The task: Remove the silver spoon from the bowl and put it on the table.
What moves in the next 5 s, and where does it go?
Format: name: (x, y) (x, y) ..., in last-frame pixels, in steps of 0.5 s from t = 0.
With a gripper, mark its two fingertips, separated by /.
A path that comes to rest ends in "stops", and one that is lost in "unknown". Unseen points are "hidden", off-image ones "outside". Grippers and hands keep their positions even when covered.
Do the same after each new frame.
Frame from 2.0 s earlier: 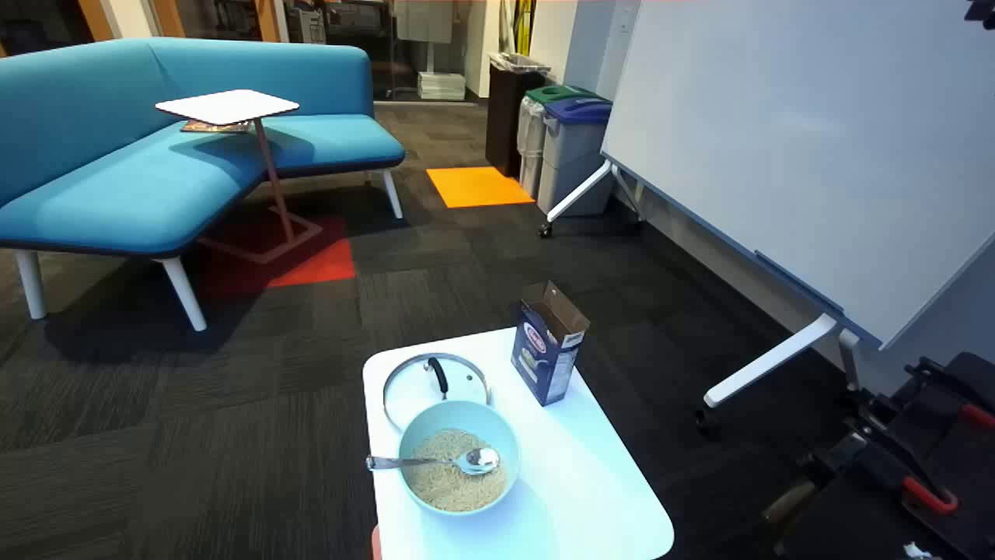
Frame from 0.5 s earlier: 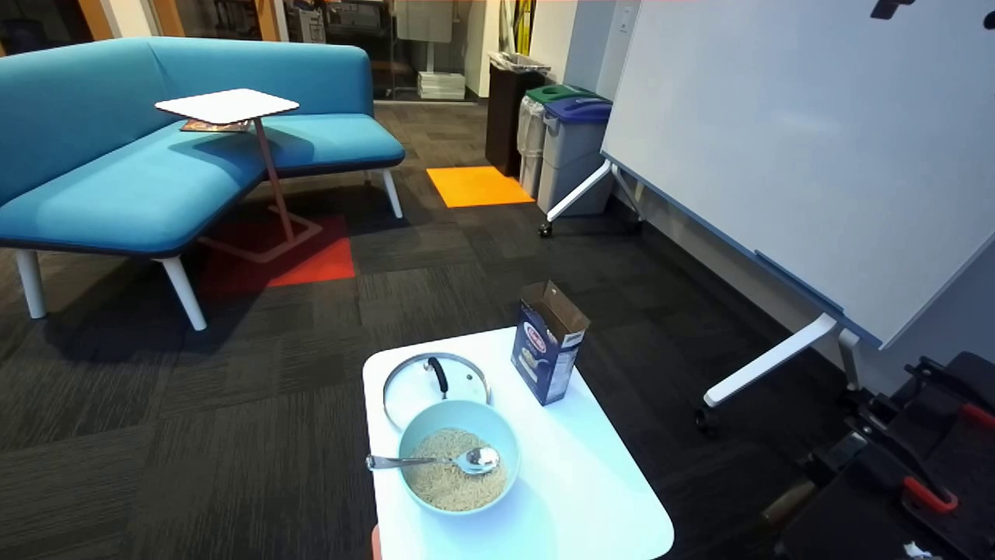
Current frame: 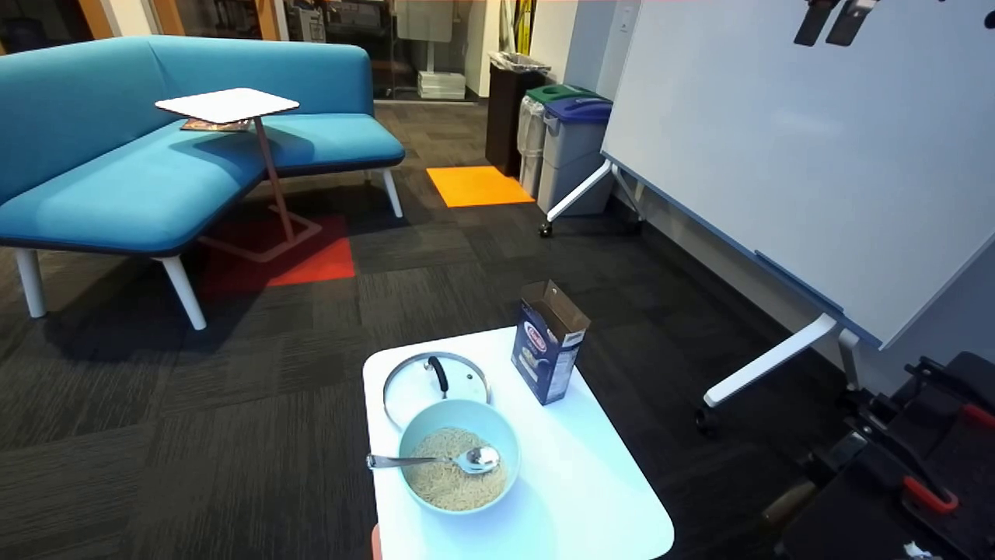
gripper: (801, 44)/(833, 45) (793, 43)/(822, 43) (691, 111)/(725, 121) (624, 173)/(667, 187) (573, 231)/(638, 247) (566, 253)/(637, 269) (525, 290)/(580, 319) (457, 340)/(496, 389) (454, 392)/(492, 445) (447, 409)/(481, 463) (441, 417)/(474, 468)

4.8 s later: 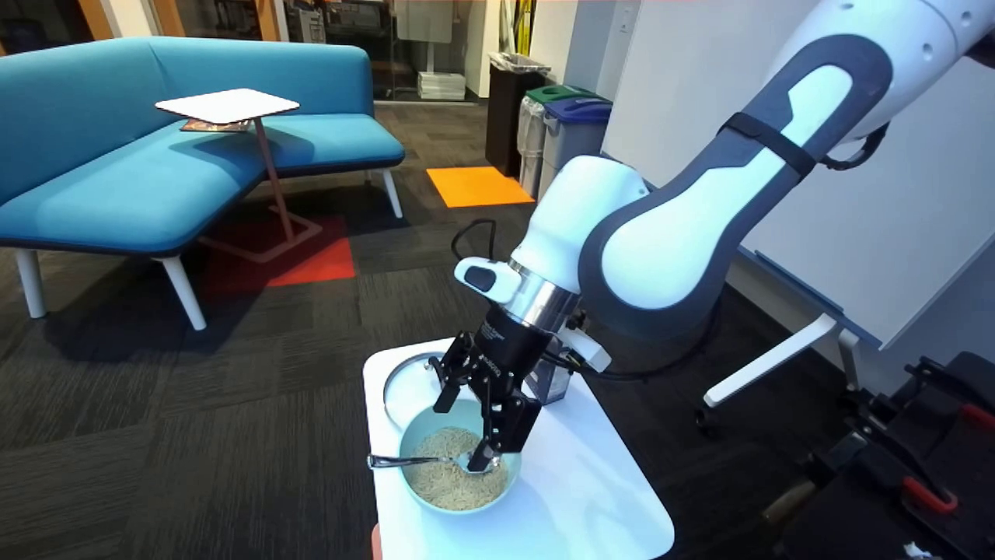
silver spoon: (438, 462) (438, 462) (438, 462) (438, 462) (435, 458) (431, 452) (439, 421) (449, 404) (459, 400) stops
gripper: (443, 411)/(475, 465) (434, 424)/(467, 472) (421, 438)/(453, 485) (421, 457)/(448, 498) (428, 478)/(435, 491) (419, 464)/(422, 470) (423, 424)/(426, 429) (436, 410)/(441, 415) (442, 414)/(448, 419) (456, 414)/(464, 419) (448, 403)/(456, 408)

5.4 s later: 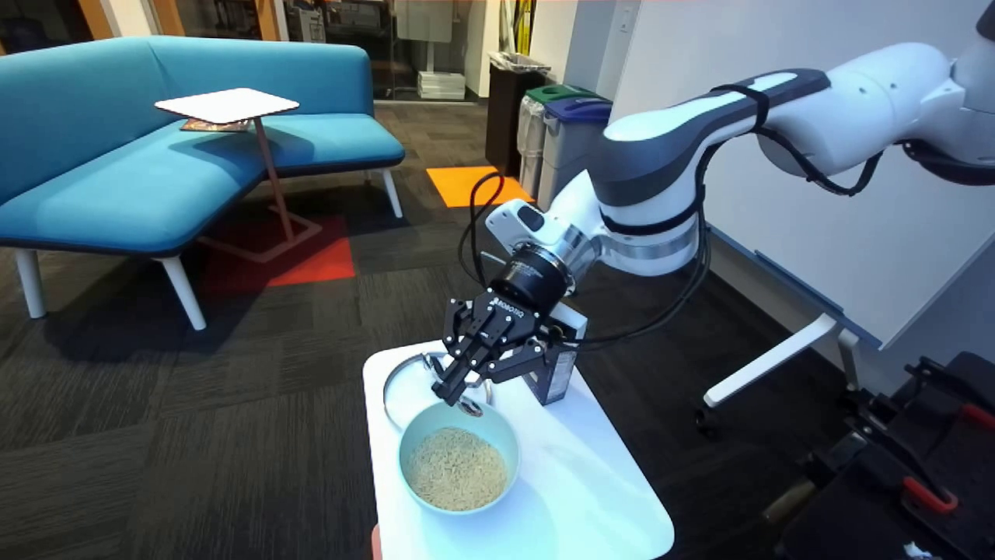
silver spoon: (456, 387) (476, 393) (511, 394) (546, 395) (570, 406) (585, 419) (585, 423) (575, 422) (576, 430) (576, 438) (574, 446)
gripper: (440, 397)/(447, 402) (461, 400)/(467, 406) (507, 391)/(512, 396) (535, 396)/(540, 401) (556, 410)/(561, 415) (573, 423)/(576, 428) (569, 429)/(572, 435) (559, 421)/(561, 427) (565, 430)/(566, 437) (564, 439)/(565, 445) (555, 438)/(559, 452)

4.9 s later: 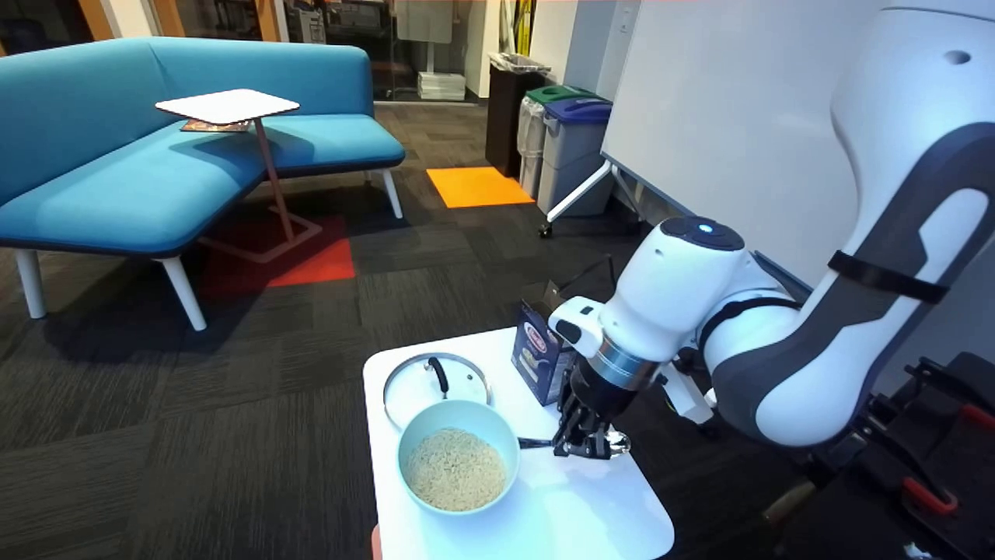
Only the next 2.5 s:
gripper: (558, 443)/(559, 450) (550, 415)/(559, 452) (559, 386)/(574, 442) (578, 365)/(601, 420) (591, 334)/(618, 389) (590, 266)/(609, 317)

